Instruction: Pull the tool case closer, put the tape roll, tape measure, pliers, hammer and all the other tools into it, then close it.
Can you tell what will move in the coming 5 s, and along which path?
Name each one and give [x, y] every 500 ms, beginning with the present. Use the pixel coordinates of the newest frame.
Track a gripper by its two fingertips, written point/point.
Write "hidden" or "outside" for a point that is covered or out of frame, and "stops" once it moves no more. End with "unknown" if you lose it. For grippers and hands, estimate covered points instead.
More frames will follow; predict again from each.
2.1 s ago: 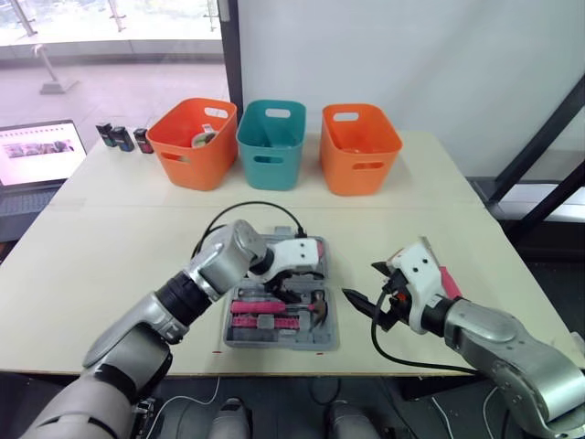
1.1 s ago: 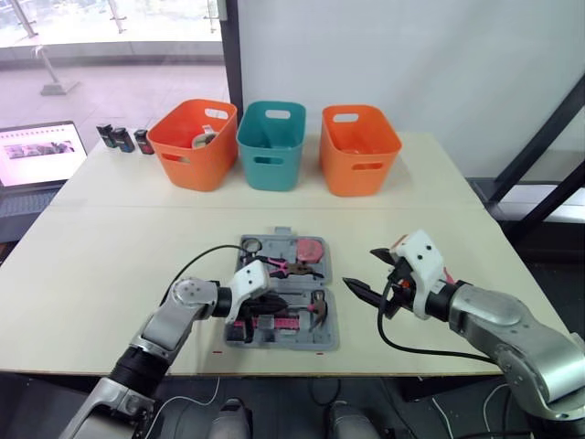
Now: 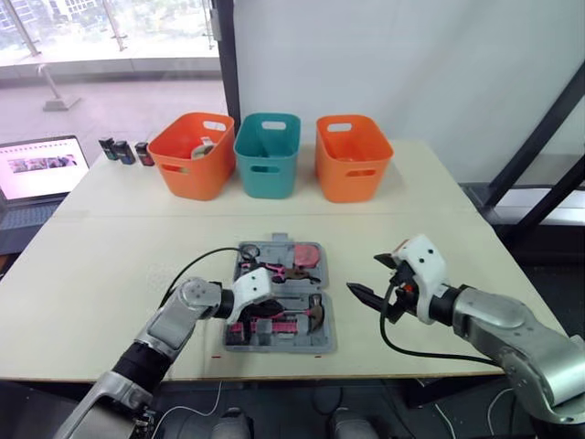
pink-handled screwdriver: hidden [443, 275] [441, 274] [440, 273] [440, 273] [430, 275] [385, 295] [366, 322] [363, 320] [363, 318] [366, 312]
left gripper: [284, 306]/[282, 310] [150, 279]/[154, 288] [106, 300]/[123, 321] [125, 309]/[145, 343] [214, 304]/[226, 349] [215, 300]/[229, 345] [211, 297]/[225, 340] [210, 294]/[223, 338] [207, 301]/[218, 348] [202, 314]/[208, 365] [200, 318]/[204, 371]
right gripper: [346, 284]/[373, 257] [416, 283]/[447, 261] [446, 299]/[481, 280] [448, 296]/[484, 283] [418, 271]/[448, 267] [422, 276]/[434, 272] [379, 294]/[390, 290] [358, 307]/[378, 305] [352, 290]/[387, 289] [348, 296]/[382, 294] [353, 297]/[381, 296]

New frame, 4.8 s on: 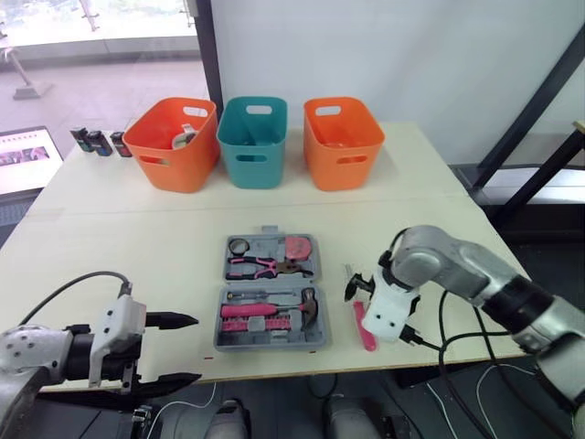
pink-handled screwdriver: [362, 317] [373, 305] [384, 292] [366, 284] [363, 284] [362, 284] [361, 284] [360, 284] [357, 226] [256, 308] [258, 324]
left gripper: [199, 322]/[202, 375] [202, 312]/[207, 364] [205, 303]/[213, 353] [209, 301]/[217, 351] [212, 301]/[220, 350] [214, 299]/[221, 348] [215, 295]/[222, 344] [217, 292]/[223, 340] [207, 290]/[216, 336] [179, 313]/[184, 361] [172, 321]/[175, 373]
right gripper: [346, 300]/[379, 296] [363, 294]/[384, 295] [381, 287]/[389, 294] [363, 286]/[370, 280] [354, 274]/[367, 271] [350, 274]/[368, 273] [348, 283]/[370, 282] [354, 289]/[365, 289] [354, 235]/[365, 231] [266, 314]/[267, 305] [265, 328]/[266, 319]

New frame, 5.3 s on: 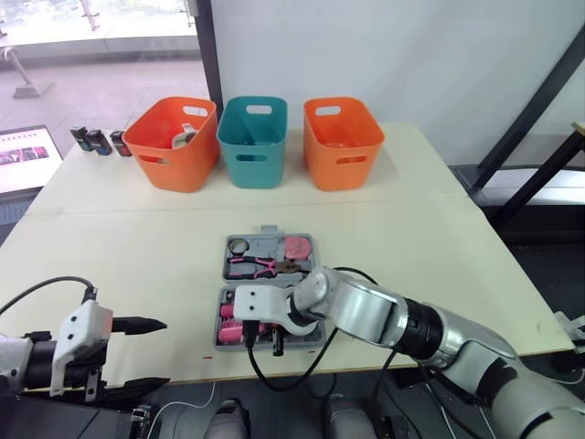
grey tool case: [269, 294] [269, 294] [269, 294] [269, 294] [269, 294] [270, 294] [273, 294] [274, 295] [273, 299] [272, 306] [270, 312]
pink-handled screwdriver: [259, 333] [258, 337] [257, 337] [258, 337] [258, 338] [259, 338] [262, 338] [264, 339] [263, 344] [261, 352] [259, 360]
pink-handled hammer: [268, 310] [268, 310] [268, 310] [268, 310] [268, 310] [269, 310] [272, 309] [273, 310] [272, 315] [271, 322] [269, 329]
pink and black pliers: [267, 268] [267, 268] [267, 268] [267, 268] [267, 268] [268, 268] [271, 268] [272, 269] [271, 272] [270, 278] [268, 284]
pink tape measure: [296, 247] [296, 247] [296, 247] [296, 247] [296, 247] [297, 247] [302, 248] [303, 248] [302, 252] [300, 257] [299, 262]
black tape roll: [237, 247] [237, 247] [237, 247] [237, 247] [237, 247] [238, 247] [242, 246] [243, 247] [242, 251] [241, 256] [239, 261]
pink bit holder: [254, 325] [254, 325] [254, 325] [254, 325] [254, 325] [255, 325] [258, 324] [259, 324] [259, 329] [257, 337] [255, 345]
clear tester screwdriver: [257, 295] [257, 295] [257, 295] [257, 295] [257, 295] [257, 295] [261, 294] [263, 295] [262, 299] [261, 306] [259, 312]
left gripper: [167, 327]/[170, 380] [172, 317]/[177, 370] [175, 320]/[179, 371] [176, 318]/[181, 368] [177, 315]/[182, 365] [183, 307]/[188, 349] [213, 279]/[212, 283] [231, 282]/[230, 285] [233, 287]/[231, 289] [231, 293]/[229, 296] [229, 300]/[227, 302]
right gripper: [265, 337]/[266, 327] [262, 340]/[263, 331] [257, 342]/[259, 332] [258, 341]/[260, 333] [259, 339]/[261, 333] [273, 327]/[274, 323] [333, 272]/[335, 269] [323, 285]/[325, 282] [315, 288]/[317, 285] [314, 294]/[317, 292] [313, 301]/[316, 298]

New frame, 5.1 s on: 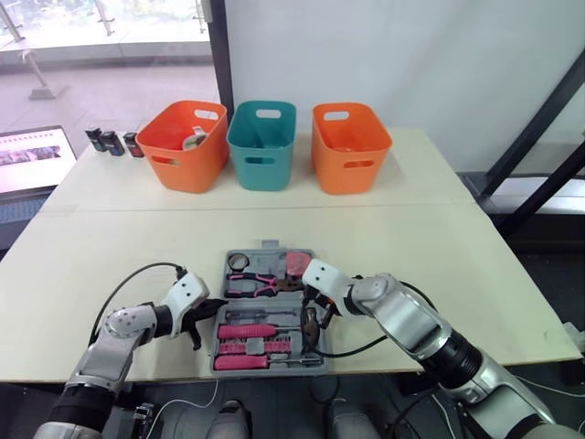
grey tool case: [270, 314] [268, 315] [267, 315] [270, 315] [270, 315] [267, 316] [265, 316] [264, 316] [263, 313] [261, 309] [259, 307]
pink and black pliers: [268, 285] [266, 286] [265, 287] [267, 286] [268, 286] [265, 288] [263, 288] [261, 288] [260, 285] [258, 282] [257, 281]
pink tape measure: [299, 263] [298, 264] [297, 264] [298, 264] [299, 264] [295, 264] [293, 263] [291, 261] [292, 257] stops
black tape roll: [239, 262] [237, 262] [235, 263] [237, 263] [237, 263] [233, 264] [231, 264] [228, 263] [225, 259] [223, 255] [221, 253]
left gripper: [229, 301]/[227, 304] [228, 301]/[226, 304] [220, 303]/[218, 306] [198, 309]/[196, 313] [230, 338]/[228, 343] [237, 342]/[235, 346] [239, 341]/[237, 345] [241, 341]/[239, 344] [241, 340]/[239, 343] [238, 335]/[236, 339] [228, 324]/[226, 327]
right gripper: [313, 302]/[315, 299] [312, 302]/[315, 300] [314, 302]/[316, 299] [318, 297]/[320, 294] [306, 286]/[307, 282] [300, 275]/[302, 271] [291, 266]/[293, 263] [284, 261]/[286, 257] [282, 264]/[286, 260] stops

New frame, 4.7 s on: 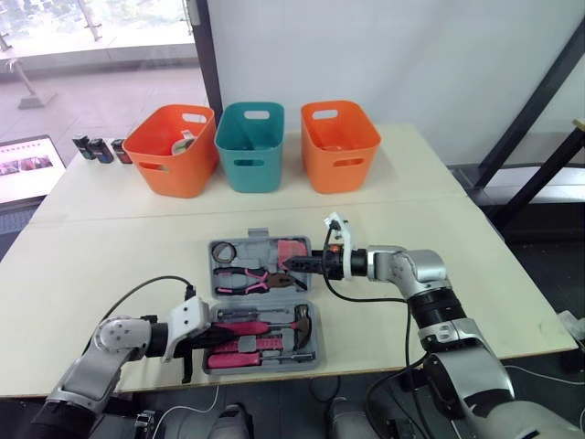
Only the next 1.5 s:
grey tool case: [261, 307] [259, 307] [260, 326] [261, 344]
left gripper: [236, 333]/[234, 337] [223, 317]/[221, 321] [191, 321]/[190, 325] [158, 326]/[158, 329]
right gripper: [282, 264]/[287, 261] [277, 266]/[282, 262] [309, 316]/[312, 290] [342, 365]/[343, 317]

